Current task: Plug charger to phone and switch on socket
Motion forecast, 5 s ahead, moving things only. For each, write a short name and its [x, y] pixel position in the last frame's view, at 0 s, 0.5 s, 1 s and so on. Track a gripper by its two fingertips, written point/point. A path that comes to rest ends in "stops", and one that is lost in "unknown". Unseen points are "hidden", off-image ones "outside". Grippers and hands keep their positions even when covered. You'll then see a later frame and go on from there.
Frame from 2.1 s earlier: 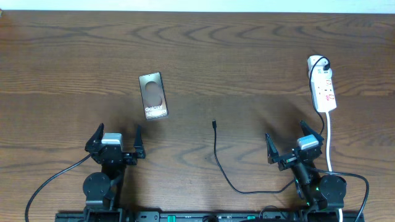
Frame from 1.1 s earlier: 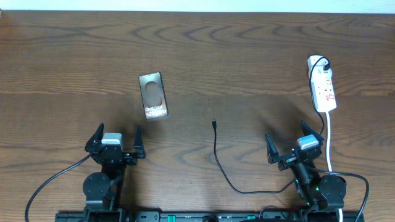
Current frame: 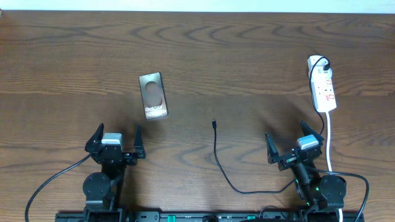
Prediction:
robot's left gripper: [105, 125]/[139, 127] [105, 125]/[139, 127] [105, 125]/[139, 127] [104, 124]/[137, 125] [90, 117]/[129, 120] [81, 80]/[126, 83] [123, 73]/[135, 72] [120, 71]/[138, 66] [117, 73]/[146, 64] [117, 86]/[145, 78] [136, 92]/[162, 86]

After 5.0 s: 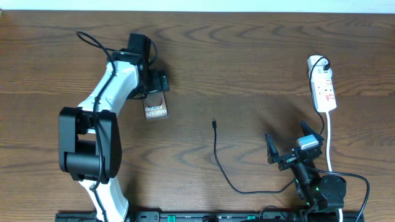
Galaxy smartphone: [153, 96] [153, 97] [153, 98] [157, 101] [161, 104] [166, 108] [174, 113] stops
robot's left gripper: [137, 93]/[163, 87] [139, 98]/[164, 93] [140, 103]/[164, 98] [154, 117]/[179, 114] [148, 107]/[173, 100] [154, 112]/[176, 107] [165, 118]/[191, 115] [162, 117]/[188, 113] [164, 117]/[185, 114] stops
robot's right gripper: [266, 134]/[298, 123] [266, 134]/[298, 123] [266, 134]/[298, 123] [266, 134]/[298, 123] [266, 134]/[298, 123] [266, 134]/[298, 123] [266, 134]/[298, 123] [266, 134]/[298, 123] [266, 134]/[298, 123] [265, 135]/[296, 123] [260, 131]/[287, 116]

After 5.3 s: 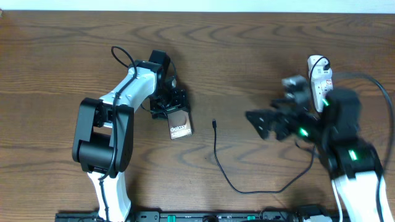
Galaxy smartphone: [178, 116] [179, 117] [180, 118] [181, 120] [184, 108] [192, 78] [192, 72] [193, 76] [188, 92] [182, 108] [179, 118]
robot's left gripper: [170, 117]/[189, 112] [172, 119]/[191, 113] [177, 121]/[195, 115] [177, 121]/[195, 114] [176, 121]/[195, 114] [191, 80]/[203, 78] [193, 72]/[196, 73] [194, 76]/[195, 76] [176, 96]/[177, 96] [180, 116]/[181, 116] [177, 118]/[181, 118]
robot's right gripper: [245, 112]/[268, 103] [193, 119]/[206, 113] [182, 123]/[196, 120] [180, 125]/[187, 124] [184, 123]/[184, 123] [194, 86]/[194, 86] [192, 85]/[192, 85] [187, 88]/[187, 86] [197, 94]/[204, 95] [215, 108]/[229, 108] [216, 111]/[232, 110]

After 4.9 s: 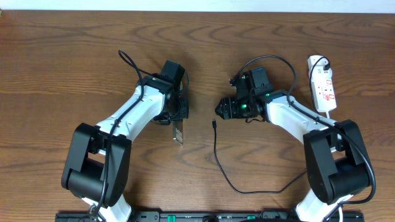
Galaxy smartphone: [178, 118] [179, 119] [181, 120] [182, 120] [179, 115] [172, 105] [166, 96] [169, 90] [160, 68] [154, 63] [154, 63]
robot's left gripper: [177, 118]/[181, 118] [178, 119]/[182, 119] [178, 121]/[184, 121] [181, 122]/[185, 122] [183, 122]/[188, 122] [185, 122]/[186, 122] [169, 96]/[170, 95] [172, 89]/[173, 88] [165, 66]/[165, 66] [158, 60]/[158, 60] [158, 61]/[158, 60]
robot's right gripper: [216, 111]/[232, 110] [216, 111]/[232, 110] [216, 111]/[232, 110] [215, 111]/[233, 110] [215, 111]/[233, 110] [213, 109]/[234, 108] [212, 114]/[226, 113] [213, 142]/[224, 140] [234, 132]/[243, 132] [211, 135]/[223, 134] [246, 132]/[257, 131]

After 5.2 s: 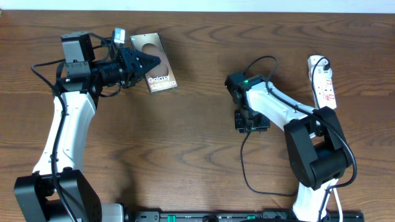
Galaxy smartphone: [154, 63] [154, 63] [154, 63] [152, 62] [150, 61] [147, 55] [145, 47] [164, 46] [177, 47] [178, 49] [179, 51]
black charging cable: [294, 194] [294, 194] [294, 194] [296, 195] [298, 195] [295, 184] [290, 171] [278, 161] [272, 157] [271, 155] [270, 154]
robot's left gripper: [158, 61]/[158, 60] [158, 61]/[158, 60] [158, 60]/[158, 60] [154, 58]/[154, 57] [154, 58]/[154, 57] [153, 57]/[154, 57] [151, 45]/[151, 45] [171, 44]/[172, 44] [182, 46]/[182, 46] [182, 47]/[182, 47] [182, 49]/[183, 49]
robot's right gripper: [247, 132]/[258, 131] [246, 123]/[251, 124] [244, 124]/[244, 124] [248, 123]/[251, 123] [246, 128]/[249, 128] [247, 125]/[247, 125] [218, 109]/[218, 109] [207, 107]/[207, 107] [194, 113]/[194, 113] [192, 110]/[192, 110] [191, 108]/[191, 108]

